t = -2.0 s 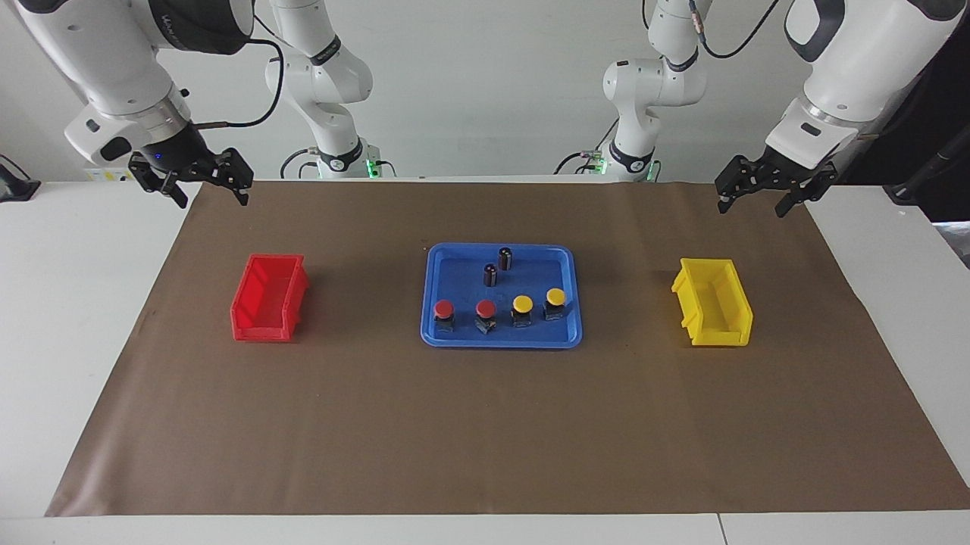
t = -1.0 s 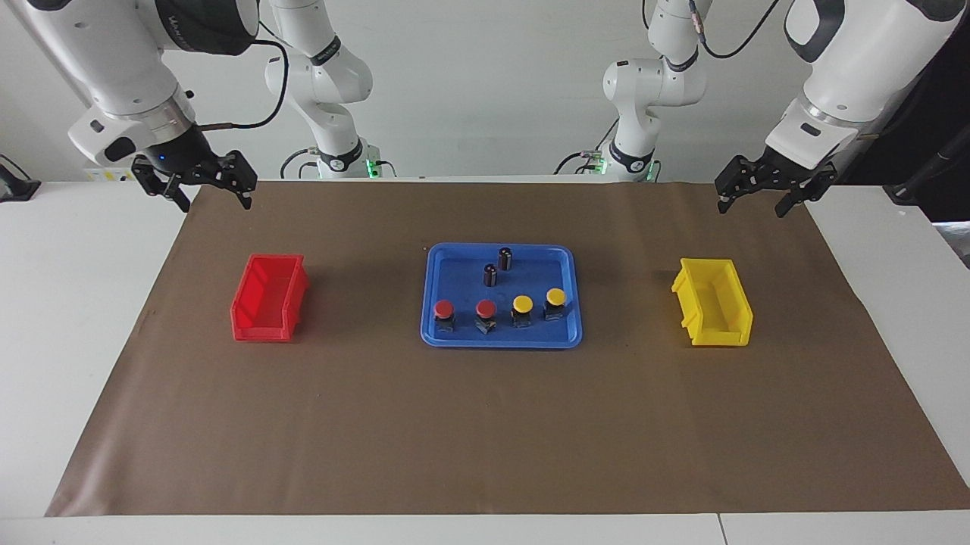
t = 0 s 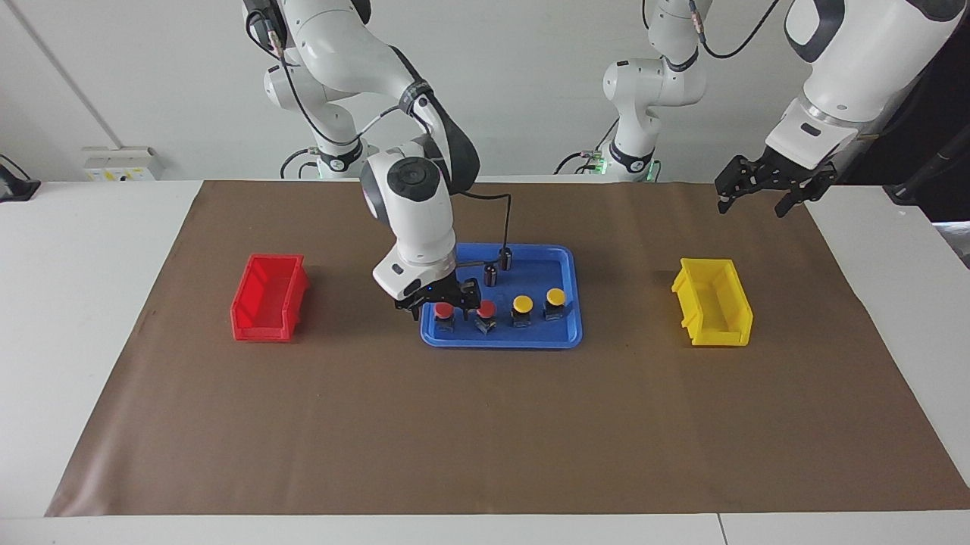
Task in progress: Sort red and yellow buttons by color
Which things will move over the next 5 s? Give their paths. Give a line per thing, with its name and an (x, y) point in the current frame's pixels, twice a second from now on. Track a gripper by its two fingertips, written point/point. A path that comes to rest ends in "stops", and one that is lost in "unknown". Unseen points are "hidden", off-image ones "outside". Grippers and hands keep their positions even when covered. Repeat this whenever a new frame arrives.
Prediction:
red push button: (444, 315) (444, 315) (444, 315) (376, 296) (273, 271) (268, 279) stops
yellow push button: (555, 303) (555, 303) (555, 303) (555, 303) (555, 303) (555, 303) (555, 303) (561, 295) (658, 280) (725, 271) (711, 282)
robot's left gripper: (726, 209)/(779, 212) (726, 209)/(779, 212) (725, 208)/(779, 211) (672, 226)/(725, 230) (553, 276)/(588, 275) (544, 293)/(575, 292) (540, 302)/(568, 300) (551, 289)/(569, 287) (701, 248)/(723, 248) (718, 266)/(736, 267) (701, 283)/(719, 284)
robot's right gripper: (419, 318)/(464, 318) (425, 311)/(466, 311) (430, 313)/(458, 313) (403, 296)/(424, 295) (246, 267)/(268, 264) (254, 278)/(274, 275) (256, 281)/(275, 278) (258, 286)/(280, 283) (265, 272)/(301, 266) (436, 282)/(472, 280) (470, 305)/(504, 303)

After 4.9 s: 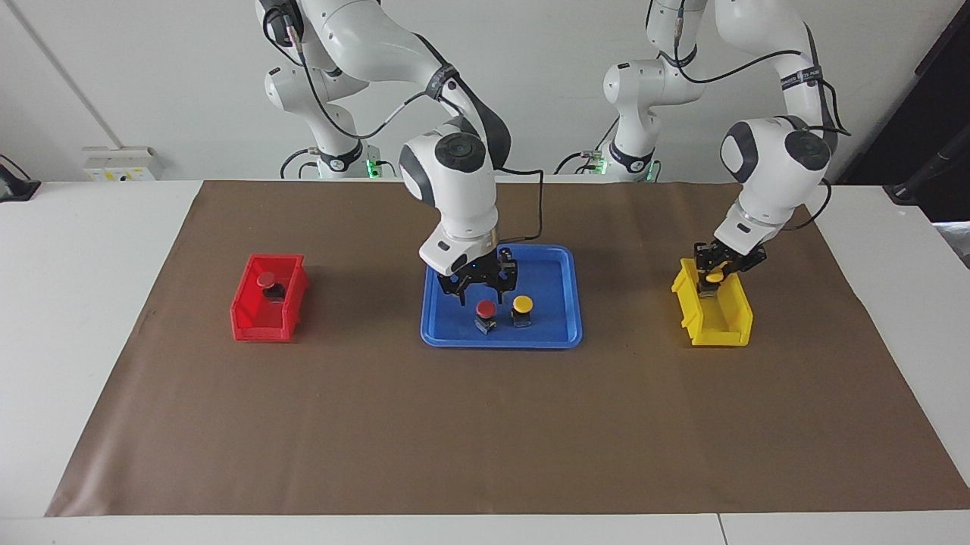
red push button: (485, 315) (485, 315) (485, 315) (476, 315) (360, 298) (256, 291) (254, 302) (267, 304) stops
yellow push button: (521, 310) (521, 310) (521, 310) (521, 310) (521, 310) (521, 310) (521, 310) (540, 306) (642, 302) (713, 304) (728, 308)
robot's left gripper: (704, 279)/(721, 280) (698, 285)/(722, 286) (718, 265)/(753, 267) (730, 248)/(780, 252) (603, 297)/(647, 297) (506, 304)/(548, 302) (509, 312)/(545, 309) (515, 311)/(533, 309) (614, 303)/(634, 301) (727, 304)/(748, 304) (722, 307)/(742, 308)
robot's right gripper: (465, 303)/(500, 301) (470, 309)/(503, 307) (470, 313)/(501, 310) (475, 315)/(494, 314) (338, 292)/(361, 291) (236, 296)/(258, 293) (243, 300)/(263, 296) (259, 307)/(279, 303) (261, 306)/(280, 303) (244, 301)/(279, 293) (192, 245)/(245, 236)

